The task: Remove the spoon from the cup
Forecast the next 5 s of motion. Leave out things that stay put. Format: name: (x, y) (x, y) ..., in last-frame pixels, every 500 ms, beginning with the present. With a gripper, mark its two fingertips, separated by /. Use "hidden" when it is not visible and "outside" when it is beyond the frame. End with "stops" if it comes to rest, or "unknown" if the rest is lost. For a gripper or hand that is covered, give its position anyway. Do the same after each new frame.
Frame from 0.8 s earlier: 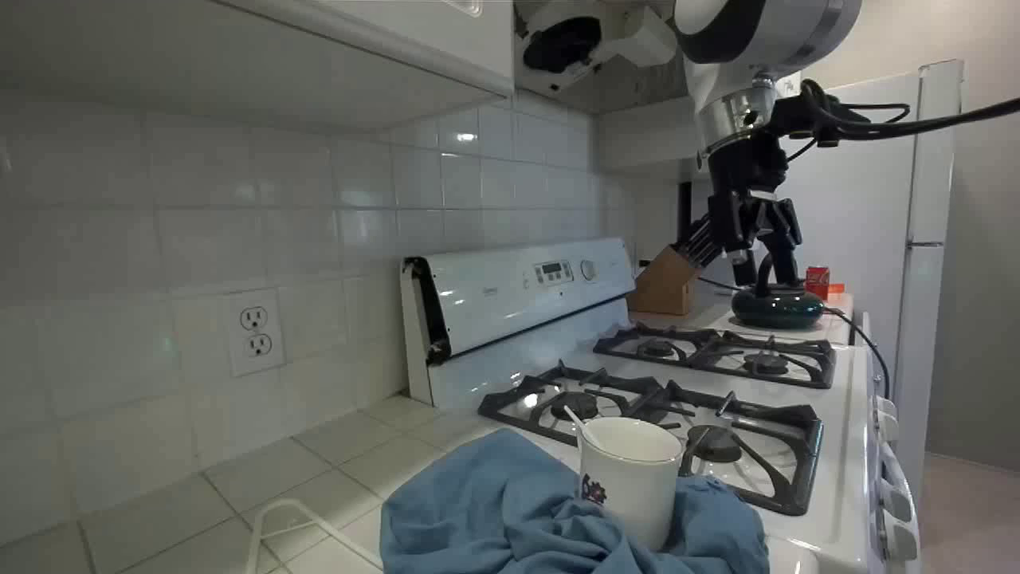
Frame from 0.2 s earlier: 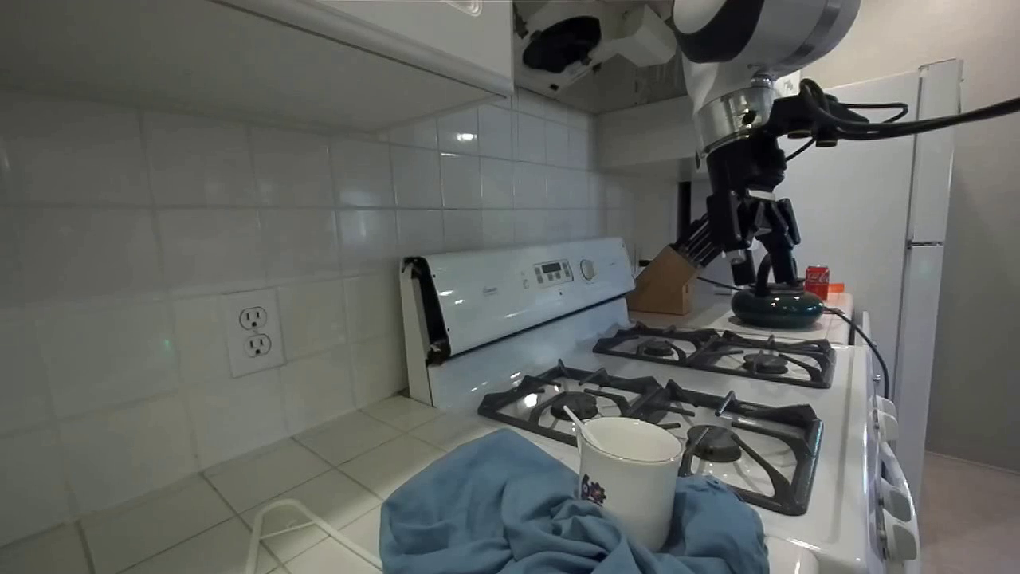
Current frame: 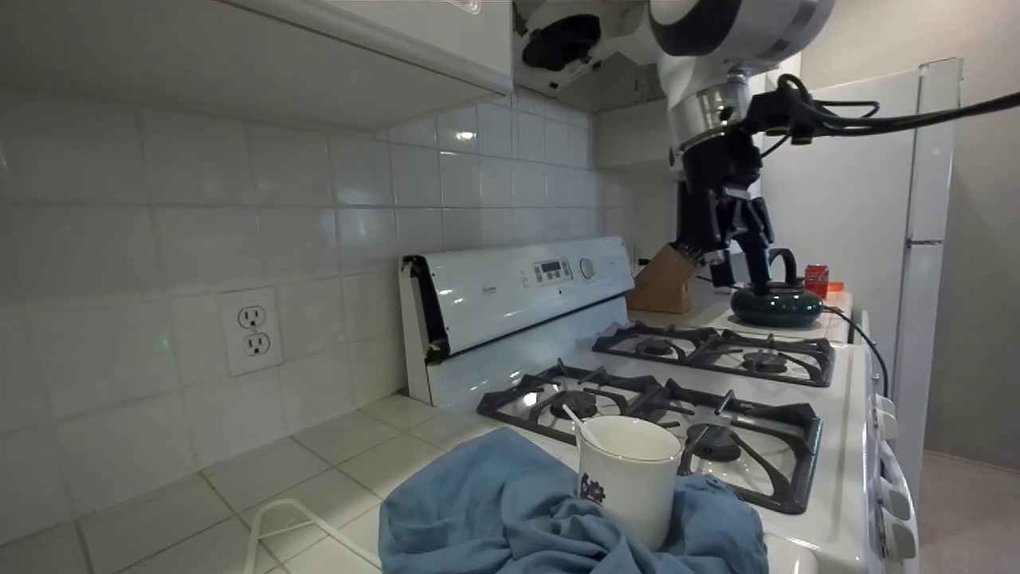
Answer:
gripper: (765, 285)/(730, 290) (671, 321)/(654, 336) (649, 350)/(648, 367) (613, 365)/(612, 389) (566, 373)/(562, 405) (571, 379)/(567, 412) (575, 394)/(572, 415) (575, 407)/(574, 409) (576, 409)/(576, 412) (576, 409)/(576, 412) (563, 402)/(562, 404)

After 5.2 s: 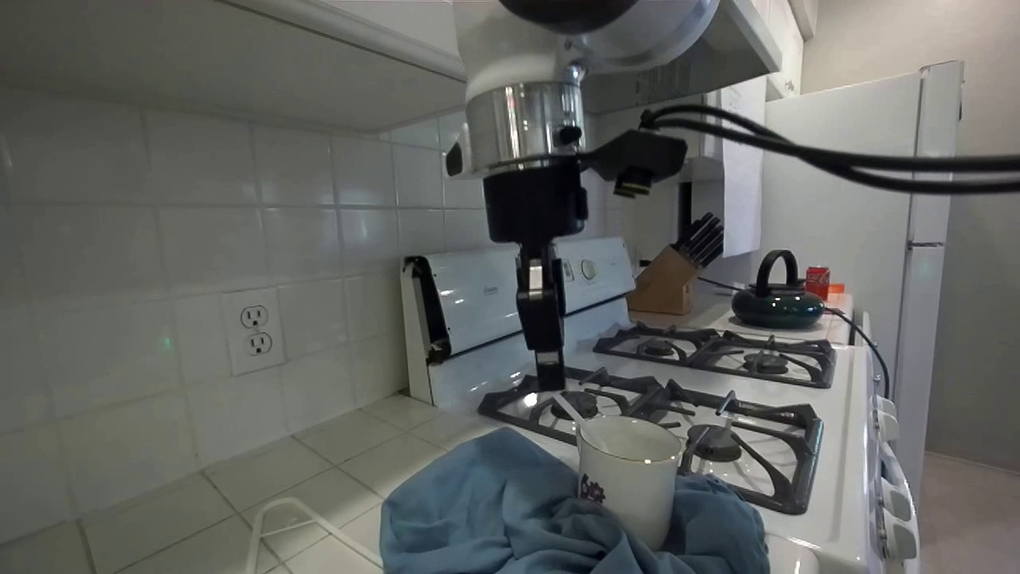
white plastic spoon: (599, 456) (581, 407) (586, 440) (598, 510) (583, 538) (579, 559) (576, 566) (579, 556) stops
gripper: (553, 385)/(553, 388) (535, 326)/(534, 329) (528, 344)/(528, 348) (542, 430)/(542, 433) (517, 456)/(515, 459) (514, 498)/(511, 501) (505, 533)/(494, 544) (476, 504)/(433, 550) (490, 413)/(433, 465) (553, 312)/(509, 345) (566, 290)/(526, 319)

